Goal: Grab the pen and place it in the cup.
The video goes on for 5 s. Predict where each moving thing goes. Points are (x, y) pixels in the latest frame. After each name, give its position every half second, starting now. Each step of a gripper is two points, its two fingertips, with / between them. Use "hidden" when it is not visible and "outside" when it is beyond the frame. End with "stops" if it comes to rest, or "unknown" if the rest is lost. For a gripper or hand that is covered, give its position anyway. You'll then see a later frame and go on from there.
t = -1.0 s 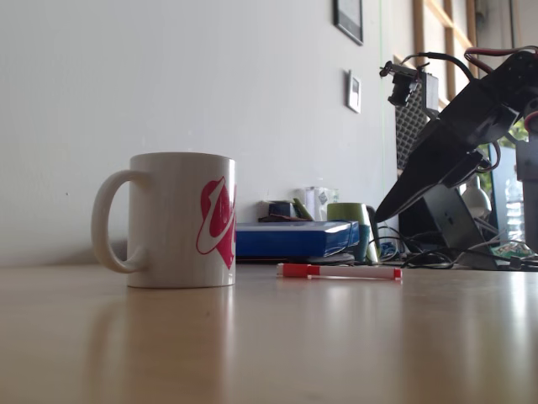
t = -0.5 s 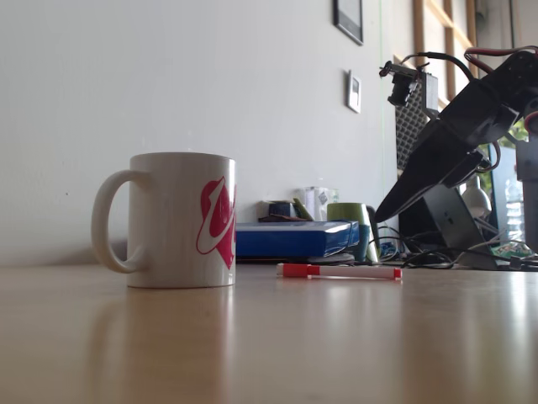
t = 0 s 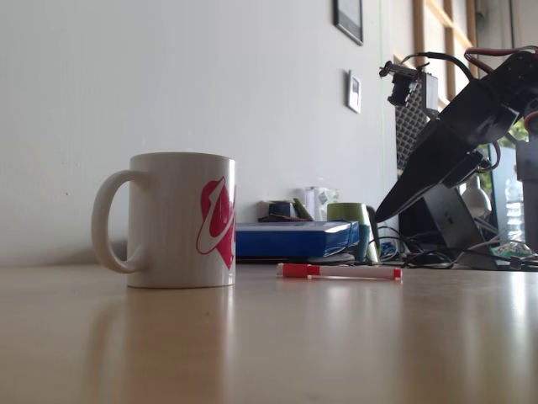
gripper: (371, 208)/(371, 208) (371, 208)/(371, 208) (371, 208)/(371, 208) (369, 209)/(360, 211) (369, 217)/(337, 227) (345, 205)/(313, 211) (345, 248)/(318, 256) (333, 259)/(303, 267) (334, 273)/(304, 281) (338, 285)/(307, 292) (337, 286)/(328, 288)

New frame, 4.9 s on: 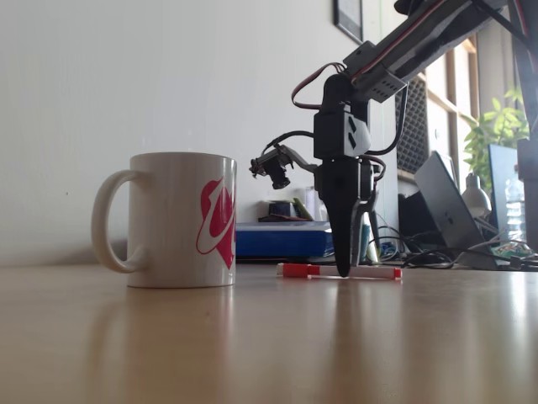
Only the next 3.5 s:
red and white marker pen: (340, 271) (335, 271) (298, 154) (261, 55) (216, 44) (182, 112) (171, 151) (173, 215)
gripper: (337, 288)/(322, 291) (337, 285)/(334, 286) (305, 168)/(301, 167) (268, 73)/(265, 71) (220, 64)/(217, 62) (184, 122)/(180, 121) (179, 167)/(174, 166) (185, 172)/(152, 164)

